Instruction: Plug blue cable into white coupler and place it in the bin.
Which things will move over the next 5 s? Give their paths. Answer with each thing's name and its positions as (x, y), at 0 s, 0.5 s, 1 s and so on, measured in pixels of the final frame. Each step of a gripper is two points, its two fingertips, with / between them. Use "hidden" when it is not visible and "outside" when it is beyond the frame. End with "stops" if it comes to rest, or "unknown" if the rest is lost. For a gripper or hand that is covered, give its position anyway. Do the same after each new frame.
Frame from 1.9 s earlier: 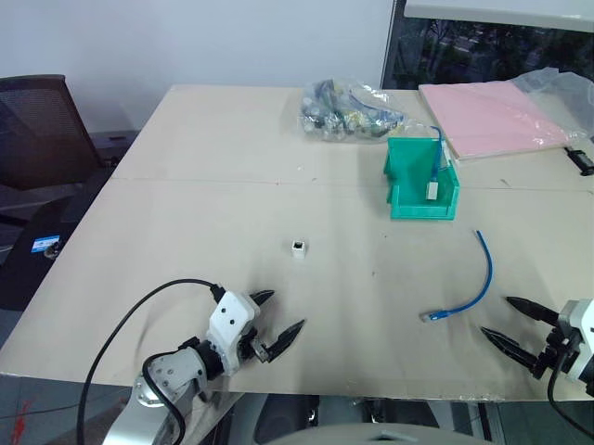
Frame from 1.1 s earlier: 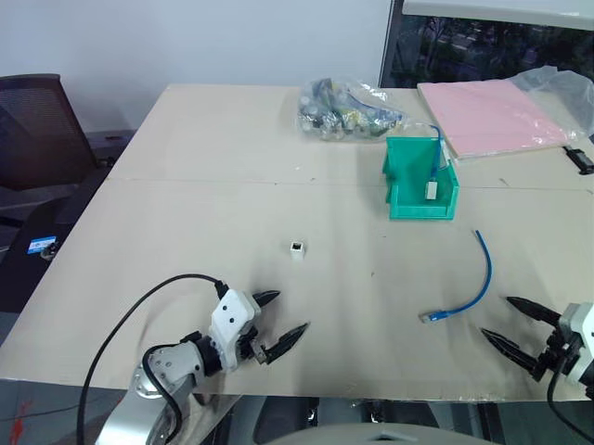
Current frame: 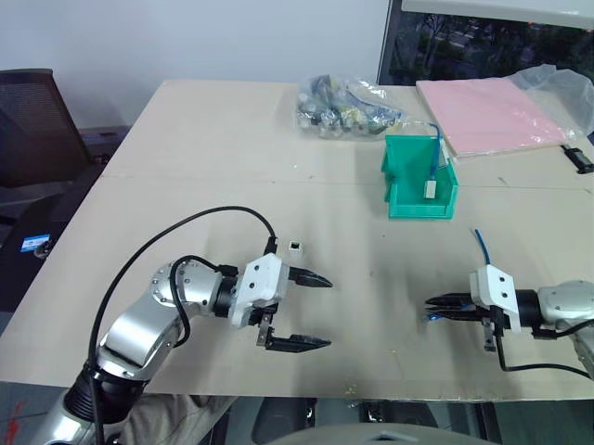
blue network cable: (474, 292) (474, 292) (474, 292) (457, 272) (443, 257) (443, 257) (443, 257) (443, 257) (445, 258) (451, 260) (472, 246)
left gripper: (333, 286)/(331, 342) (337, 270)/(333, 325) (336, 250)/(329, 301) (327, 234)/(324, 281) (324, 225)/(322, 270) (376, 254)/(376, 300) (397, 257)/(399, 300) (393, 236)/(398, 274) (398, 244)/(401, 262) (407, 260)/(407, 268) (422, 255)/(422, 261)
right gripper: (424, 302)/(426, 312) (432, 298)/(436, 323) (434, 294)/(438, 331) (415, 267)/(415, 293) (403, 236)/(398, 264) (443, 257)/(425, 288) (460, 265)/(435, 297) (463, 267)/(437, 297) (465, 274)/(438, 303) (453, 275)/(425, 295) (429, 257)/(418, 270)

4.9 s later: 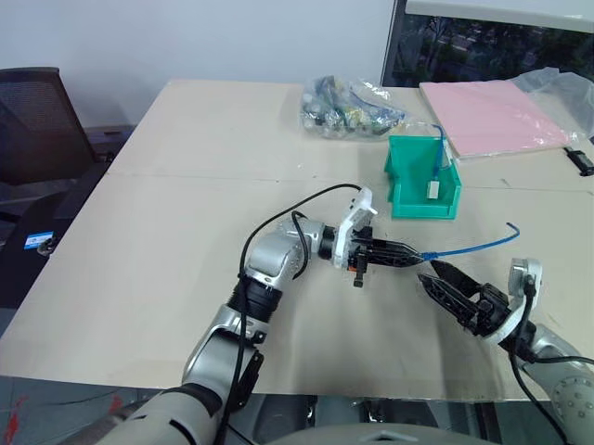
blue network cable: (472, 247) (471, 246) (482, 238) (495, 228) (496, 223) (494, 225) (495, 228) (491, 221) (467, 174) (437, 173) (424, 183)
white coupler: hidden hidden hidden (298, 248) (298, 248) (298, 248) (300, 247) (267, 252) (327, 240) (354, 243) (358, 246)
left gripper: (422, 255)/(422, 261) (420, 255)/(420, 261) (411, 247)/(417, 273) (351, 242)/(369, 273) (290, 245)/(321, 263) (285, 239)/(319, 252) (297, 239)/(315, 245) (268, 246)/(280, 253) (336, 238)/(340, 250) (364, 242)/(365, 256) (368, 245)/(367, 259)
right gripper: (431, 261)/(418, 273) (424, 244)/(420, 257) (435, 241)/(435, 250) (442, 237)/(441, 243) (439, 236)/(436, 242) (436, 239)/(433, 244) (436, 241)/(432, 246) (433, 234)/(429, 239) (400, 207)/(397, 214) (373, 213)/(369, 222) (368, 226)/(365, 236)

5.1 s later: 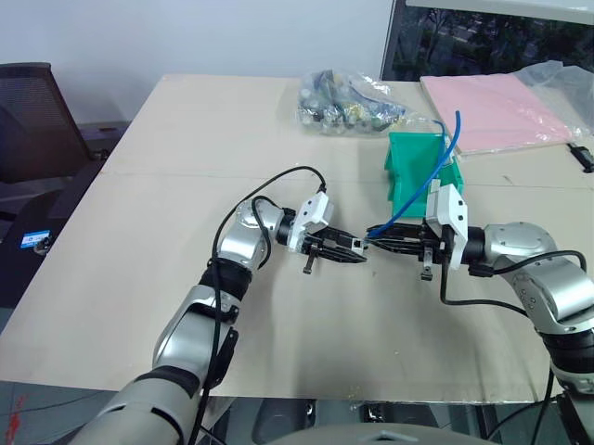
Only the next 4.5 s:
blue network cable: (422, 185) (417, 187) (407, 195) (397, 202) (393, 208) (385, 212) (440, 113) (453, 132) (453, 150) (440, 159)
white coupler: (358, 247) (360, 248) (362, 256) (363, 263) (364, 267) (350, 261) (390, 181) (401, 191) (405, 196) (405, 196)
left gripper: (368, 246)/(368, 260) (369, 248)/(368, 261) (371, 255)/(370, 268) (372, 262)/(371, 275) (373, 266)/(371, 280) (385, 250)/(383, 281) (350, 199)/(360, 224) (356, 189)/(371, 211) (352, 193)/(368, 214) (345, 201)/(362, 222)
right gripper: (368, 229)/(365, 239) (364, 232)/(362, 242) (363, 240)/(362, 250) (362, 247)/(363, 258) (362, 253)/(363, 264) (354, 254)/(354, 264) (399, 158)/(396, 164) (428, 136)/(409, 148) (495, 141)/(466, 161) (527, 151)/(500, 178)

